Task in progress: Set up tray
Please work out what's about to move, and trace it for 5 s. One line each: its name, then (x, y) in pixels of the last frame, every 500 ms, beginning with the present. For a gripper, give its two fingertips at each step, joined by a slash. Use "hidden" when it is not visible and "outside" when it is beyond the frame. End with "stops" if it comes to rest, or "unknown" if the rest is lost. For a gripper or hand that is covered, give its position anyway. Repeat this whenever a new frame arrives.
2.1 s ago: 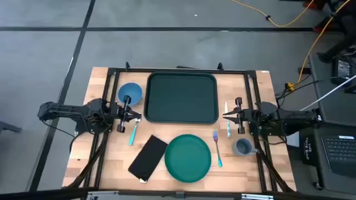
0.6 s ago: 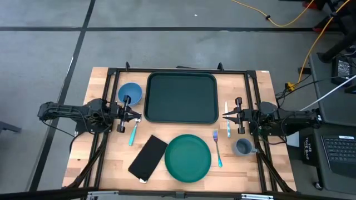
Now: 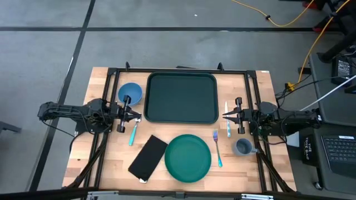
robot's left gripper: (141, 115)/(141, 116) (141, 115)/(141, 116) (141, 115)/(141, 116) (141, 115)/(141, 116) (141, 115)/(141, 115) (144, 107)/(144, 107) (154, 107)/(154, 107) stops
robot's right gripper: (223, 117)/(223, 115) (223, 117)/(223, 115) (223, 117)/(223, 115) (223, 117)/(223, 115) (223, 116)/(223, 114) (224, 108)/(224, 108) (223, 105)/(223, 104) (215, 104)/(215, 104) (212, 116)/(212, 116) (217, 133)/(217, 133) (229, 144)/(229, 144)

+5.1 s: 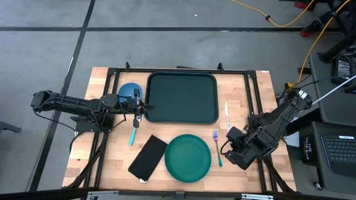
robot's right gripper: (232, 144)/(232, 144) (238, 152)/(239, 152) (242, 157)/(242, 157) (243, 163)/(243, 163) (243, 160)/(244, 157) (244, 159)/(247, 153) (242, 159)/(245, 153) (242, 157)/(246, 151) (243, 155)/(247, 150) (243, 157)/(246, 152) (243, 159)/(246, 154)

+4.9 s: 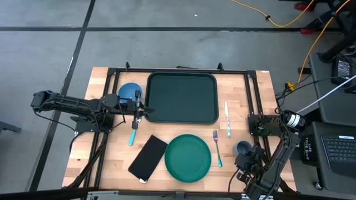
grey mug: (243, 149) (245, 153) (240, 143) (235, 133) (222, 121) (207, 111) (197, 107) (190, 106) (188, 104) (186, 102) (182, 101)
robot's left gripper: (155, 111)/(155, 111) (155, 111)/(155, 111) (155, 110)/(155, 110) (155, 110)/(155, 110) (155, 104)/(155, 104) (157, 102)/(157, 102) (161, 98)/(161, 98) (166, 91)/(166, 91) (168, 94)/(169, 96) (174, 97)/(175, 101) (172, 93)/(174, 98)
robot's right gripper: (243, 159)/(246, 154) (244, 159)/(244, 158) (240, 156)/(240, 156) (236, 144)/(236, 144) (225, 127)/(225, 126) (207, 116)/(207, 115) (198, 113)/(198, 113) (192, 114)/(191, 113) (192, 112)/(191, 112) (189, 109)/(189, 109) (186, 109)/(185, 109)

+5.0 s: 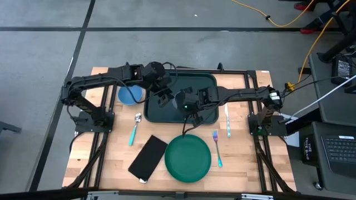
grey mug: (181, 101) (177, 99) (176, 99) (176, 98) (175, 97) (172, 99) (167, 94) (164, 88) (163, 81) (162, 76) (162, 77)
robot's left gripper: (172, 93)/(174, 98) (171, 90)/(173, 95) (170, 89)/(172, 93) (170, 90)/(172, 94) (170, 90)/(171, 90) (168, 91)/(168, 91) (164, 84)/(164, 84) (162, 79)/(162, 80) (159, 73)/(159, 73) (160, 70)/(160, 70) (160, 68)/(160, 68)
robot's right gripper: (185, 109)/(185, 108) (181, 107)/(181, 106) (180, 106)/(180, 106) (179, 106)/(179, 106) (176, 105)/(175, 105) (176, 105)/(175, 102) (186, 106)/(186, 106) (192, 107)/(192, 107) stops

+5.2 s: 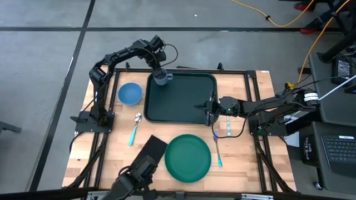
robot's left gripper: (159, 70)/(159, 70) (159, 70)/(159, 70) (159, 70)/(159, 70) (160, 70)/(160, 70) (160, 71)/(160, 71) (159, 71)/(159, 72) (158, 67)/(159, 70) (160, 64)/(160, 67) (158, 69)/(158, 69) (156, 82)/(156, 82) (159, 96)/(159, 96)

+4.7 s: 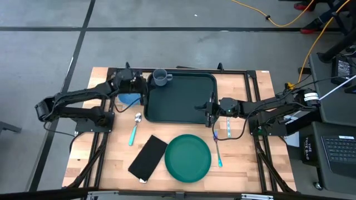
green round plate: (188, 158) (188, 158) (188, 158) (188, 158) (188, 158) (188, 158) (188, 158) (188, 158) (188, 158) (187, 161) (189, 167)
robot's left gripper: (157, 88)/(157, 88) (160, 101)/(160, 101) (162, 109)/(162, 109) (162, 112)/(162, 112) stops
robot's right gripper: (195, 109)/(195, 108) (194, 108)/(194, 108) (194, 114)/(195, 114) (198, 127)/(198, 127) (203, 146)/(203, 146) (212, 156)/(212, 156) (213, 156)/(215, 153) (210, 156)/(213, 153) (209, 156)/(212, 152) (207, 156)/(210, 154) (208, 154)/(209, 154)

